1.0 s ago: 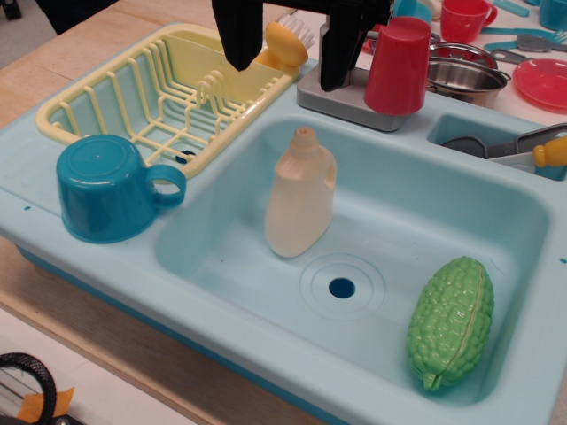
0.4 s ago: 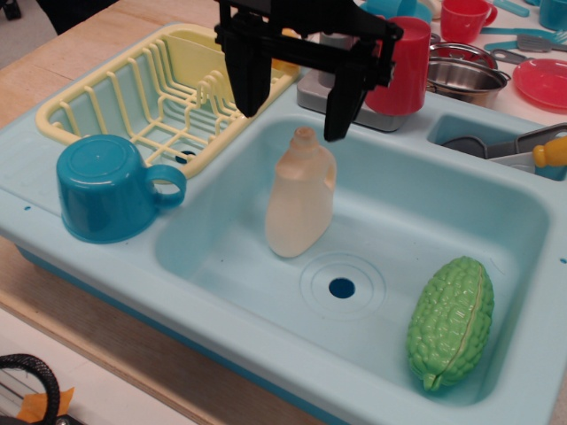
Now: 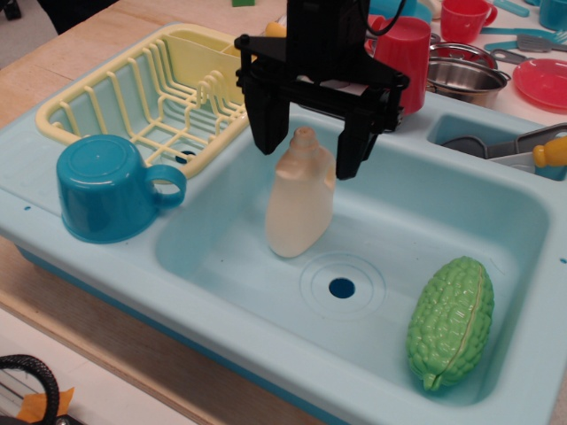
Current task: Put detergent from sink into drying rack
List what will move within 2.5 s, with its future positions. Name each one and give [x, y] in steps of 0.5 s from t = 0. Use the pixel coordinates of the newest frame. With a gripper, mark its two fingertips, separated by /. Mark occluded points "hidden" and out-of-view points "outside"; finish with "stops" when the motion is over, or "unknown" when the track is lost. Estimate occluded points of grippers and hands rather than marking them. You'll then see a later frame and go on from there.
white detergent bottle: [300, 197] [301, 198] [289, 185] [252, 108] [214, 32] [191, 99]
black robot gripper: [268, 153]/[345, 179] [276, 175]/[326, 188] [267, 162]/[316, 174] [230, 81]/[277, 89] [194, 0]/[238, 5] [159, 11]/[229, 24]

